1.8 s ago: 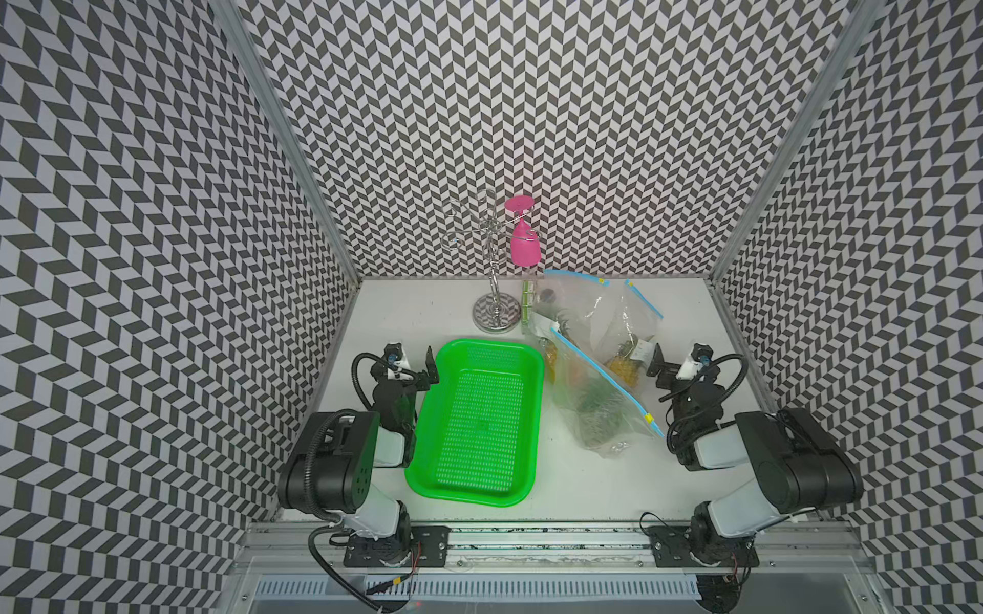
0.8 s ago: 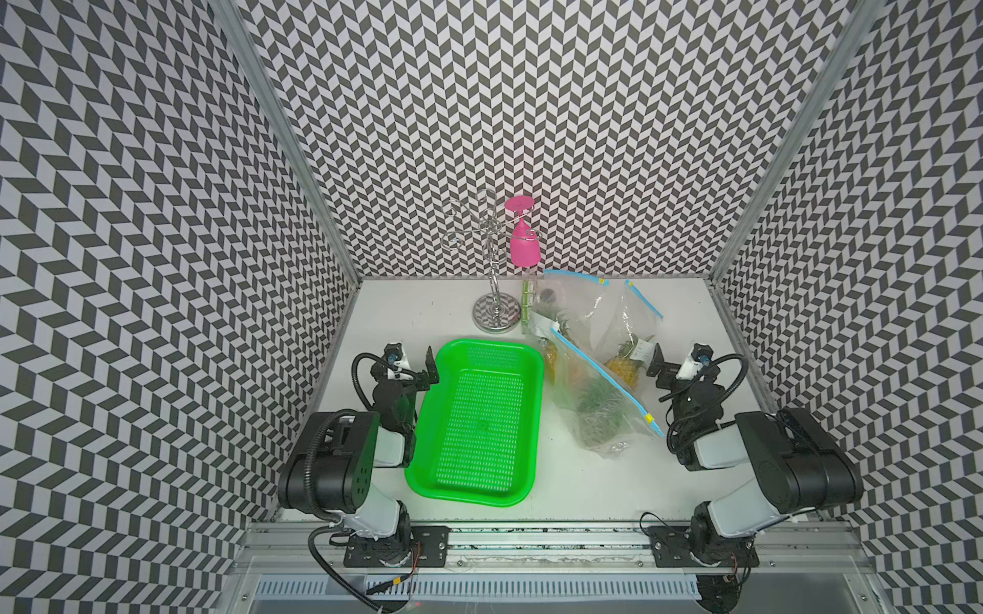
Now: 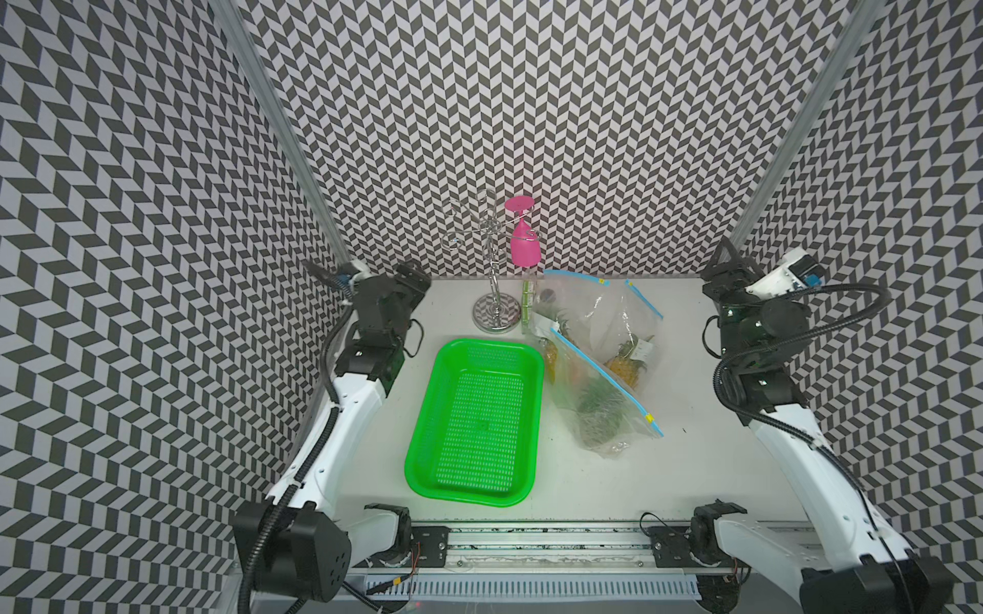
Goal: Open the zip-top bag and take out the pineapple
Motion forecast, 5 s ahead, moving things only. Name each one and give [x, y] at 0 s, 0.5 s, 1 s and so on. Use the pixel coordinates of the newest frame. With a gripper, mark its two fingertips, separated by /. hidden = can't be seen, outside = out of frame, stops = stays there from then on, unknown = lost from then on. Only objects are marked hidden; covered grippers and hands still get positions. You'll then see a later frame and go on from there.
robot's left gripper: [400, 288]/[419, 262] [594, 376]/[622, 353] [605, 387]/[620, 374] [582, 349]/[586, 345] [575, 339]/[577, 337] [577, 340]/[578, 339] [574, 342]/[580, 336] [589, 362]/[609, 341] [611, 381]/[627, 363] [612, 384]/[621, 374] [608, 384]/[613, 380]
robot's right gripper: [721, 241]/[741, 256] [658, 321]/[675, 320] [653, 371]/[668, 365] [643, 397]/[650, 389] [637, 391]/[645, 383] [639, 403]/[643, 398] [639, 399]/[639, 398] [631, 380]/[632, 380] [618, 384]/[618, 383] [612, 386]/[612, 385] [609, 389]/[610, 389]

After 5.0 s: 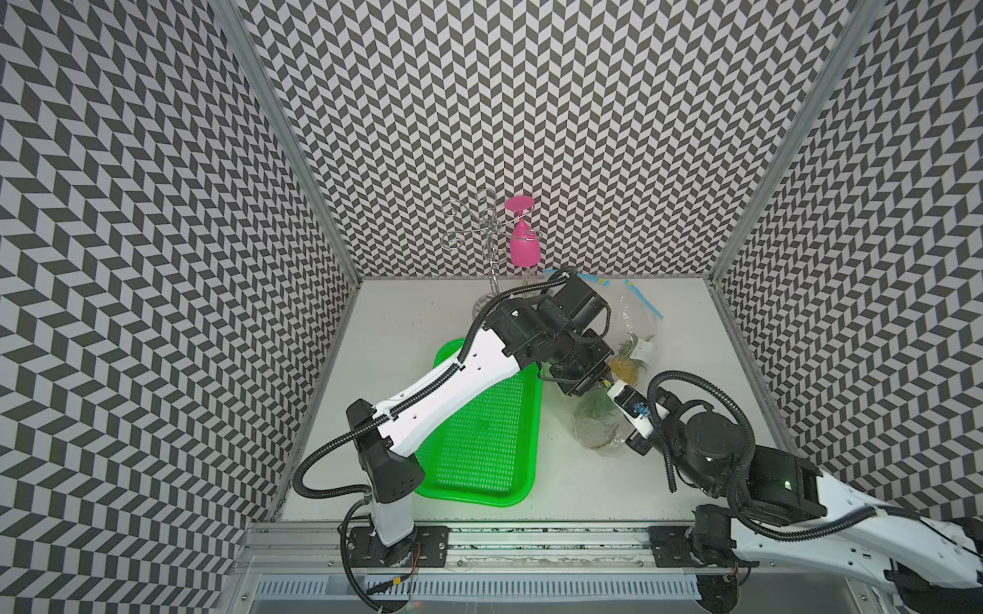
robot's left gripper: [609, 384]/[613, 380] [607, 385]/[613, 379] [608, 385]/[610, 383] [609, 388]/[612, 386] [609, 386]/[611, 384] [612, 381]/[614, 379] [600, 368]/[602, 366] [587, 354]/[589, 353] [569, 340]/[571, 339] [547, 323]/[549, 322] [546, 317]/[548, 316]

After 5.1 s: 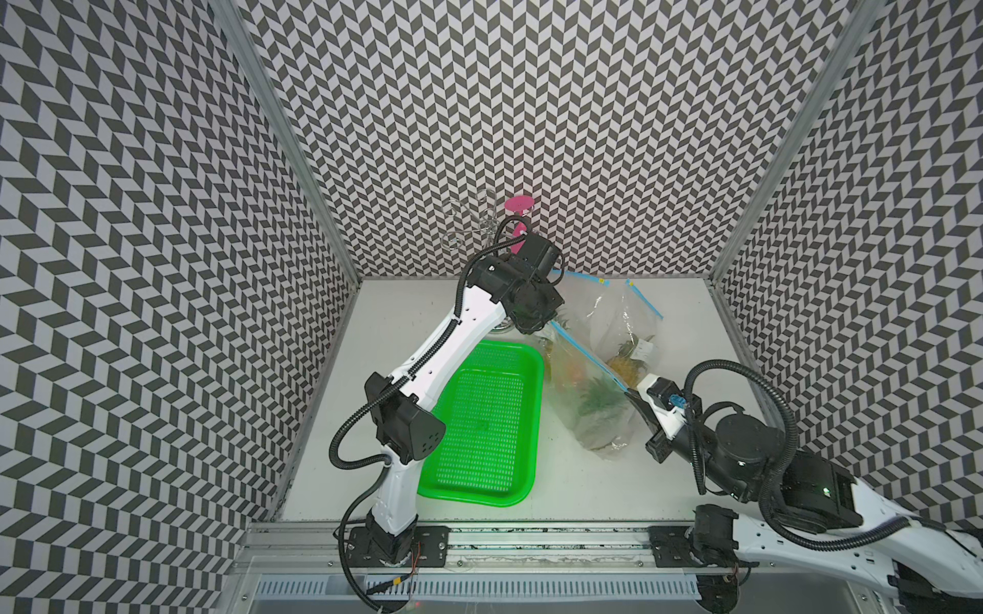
large clear zip-top bag: [588, 390] [593, 393] [599, 397] [603, 401] [606, 403] [608, 406] [598, 406] [593, 407] [590, 407] [587, 394] [582, 368]
green-brown pineapple: [596, 411] [598, 415] [601, 418] [601, 421] [601, 422] [601, 422] [599, 421] [597, 421] [596, 421] [591, 406] [581, 374]
robot's left gripper: [548, 316]/[550, 315] [557, 318]/[559, 316] [566, 323]/[568, 322] [572, 327]/[574, 326] [583, 333]/[585, 332] [591, 346]/[593, 345] [588, 357]/[590, 356] [584, 367]/[586, 365] [583, 370]/[585, 368] [581, 372]/[586, 368] [523, 335]/[554, 302]
robot's right gripper: [626, 394]/[626, 393] [617, 393]/[617, 393] [609, 379]/[609, 378] [605, 368]/[606, 368] [609, 381]/[609, 381] [609, 386]/[631, 385] [593, 386]/[622, 385] [584, 398]/[617, 395] [578, 396]/[614, 393] [597, 389]/[599, 388] [606, 343]/[611, 343]

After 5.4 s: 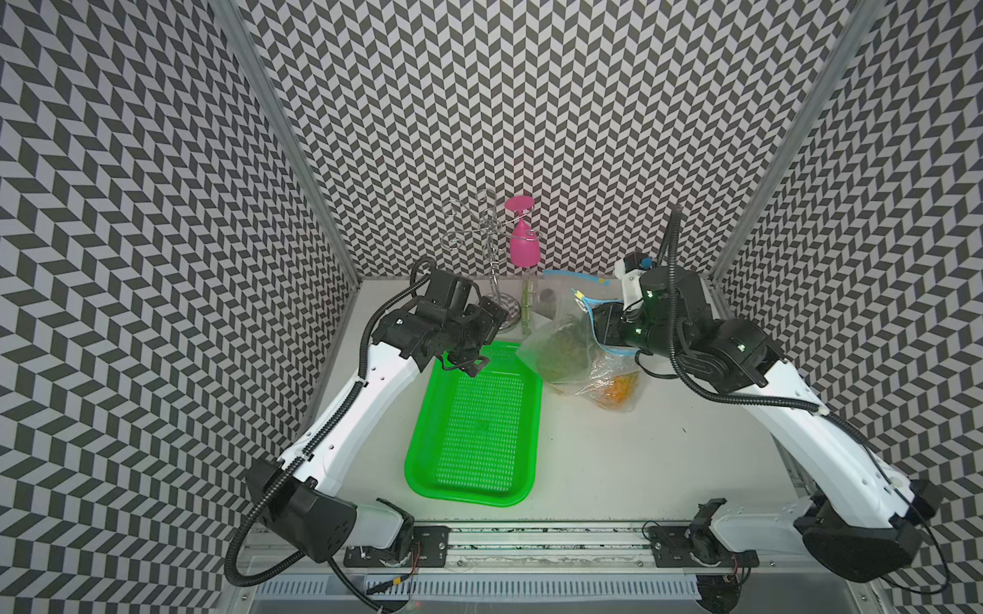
large clear zip-top bag: [578, 348] [567, 348] [559, 346] [543, 337] [523, 337] [522, 346] [496, 312] [463, 276] [441, 281] [455, 286] [486, 288]
green-brown pineapple: [573, 350] [563, 354] [561, 352] [572, 327] [602, 285] [621, 307] [555, 348] [483, 379] [474, 373] [471, 369] [469, 366]
robot's left gripper: [491, 358]/[512, 319] [517, 374]/[531, 337] [498, 353]/[498, 352] [471, 342]/[471, 341] [447, 343]/[447, 343] [461, 299]/[462, 299] [473, 208]/[474, 208] [460, 194]/[460, 193] [455, 208]/[455, 208] [449, 209]/[449, 209] [483, 206]/[483, 206]
robot's right gripper: [588, 314]/[593, 315] [575, 314]/[579, 315] [574, 315]/[578, 316] [606, 288]/[609, 290] [646, 250]/[648, 253] [666, 266]/[669, 268] [562, 328]/[566, 327] [479, 353]/[483, 351] [461, 350]/[471, 345] [469, 331]/[501, 315] [512, 295]/[548, 277]

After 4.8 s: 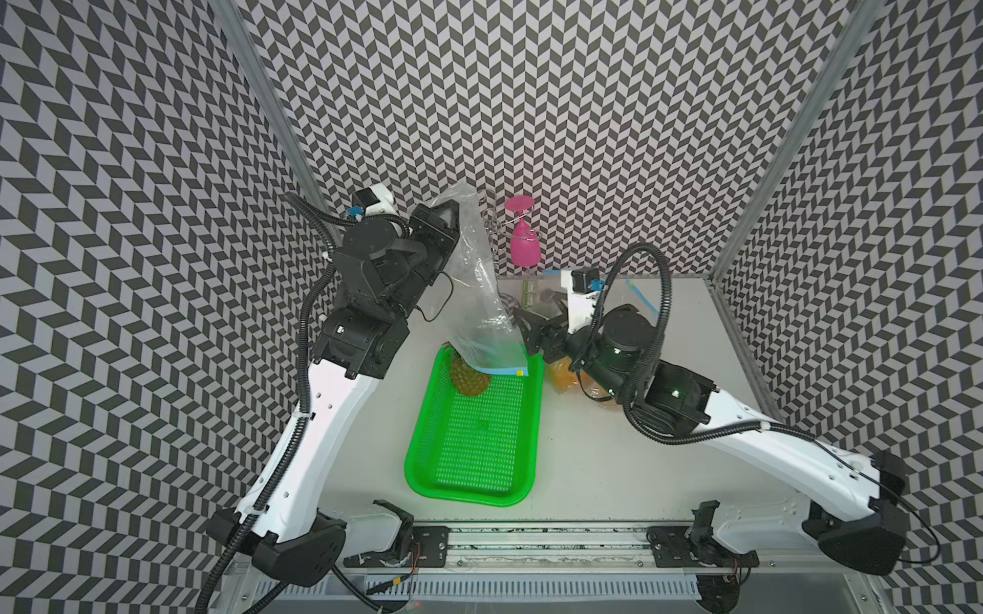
large clear zip-top bag: [476, 287] [496, 288] [606, 211] [633, 216] [626, 253] [620, 286] stops
clear zip-top bag with label: [565, 328] [565, 328] [565, 328] [565, 328] [565, 328] [564, 328] [559, 331] [562, 349] [564, 356] [564, 363] [565, 365]
orange-yellow pineapple: [565, 358] [565, 358] [565, 358] [565, 358] [565, 358] [565, 358] [563, 363] [565, 379] stops
robot's left gripper: [457, 204]/[457, 203] [509, 208]/[510, 208] [513, 219]/[535, 195] [536, 265]/[554, 252] [519, 290]/[538, 278] [522, 300]/[540, 288] [533, 304]/[553, 285] [549, 319]/[571, 295] [565, 315]/[584, 303] [567, 317]/[568, 317] [566, 320]/[566, 319]
robot's right gripper: [515, 309]/[551, 295] [492, 282]/[520, 270] [612, 216]/[612, 216] [625, 228]/[628, 231] [626, 246]/[641, 259] [589, 297]/[603, 301] [567, 321]/[567, 320] [573, 346]/[574, 346] [571, 352]/[572, 352] [583, 365]/[590, 358] [581, 365]/[584, 361]

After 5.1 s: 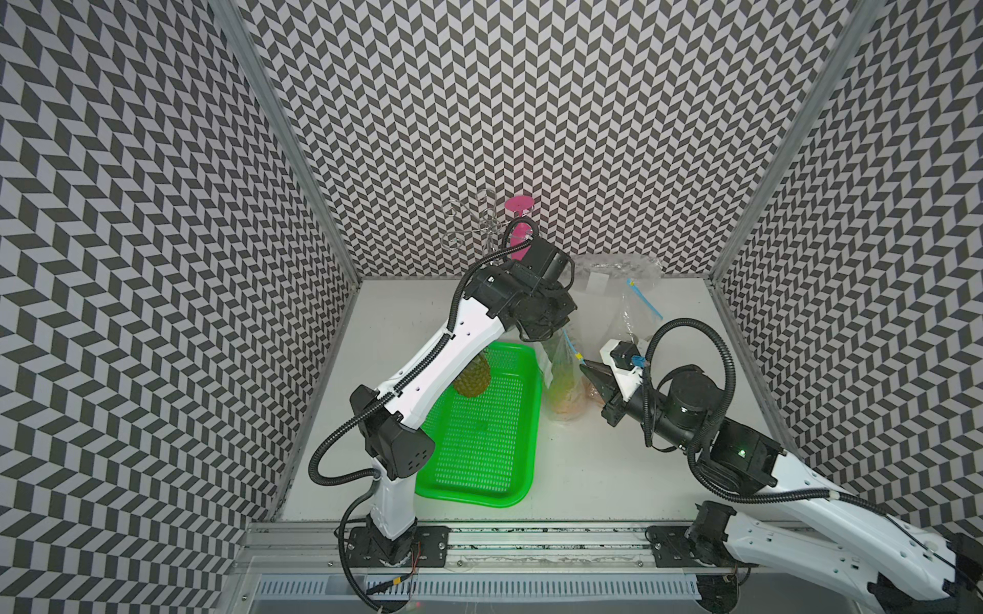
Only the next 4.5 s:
robot's left gripper: [566, 320]/[566, 319] [566, 320]/[567, 319] [552, 329]/[572, 311] [584, 350]/[601, 337] [587, 351]/[591, 348] [585, 351]/[587, 350] [580, 355]/[583, 354] [569, 338]/[571, 337] [580, 332]/[582, 330] [586, 337]/[588, 335]

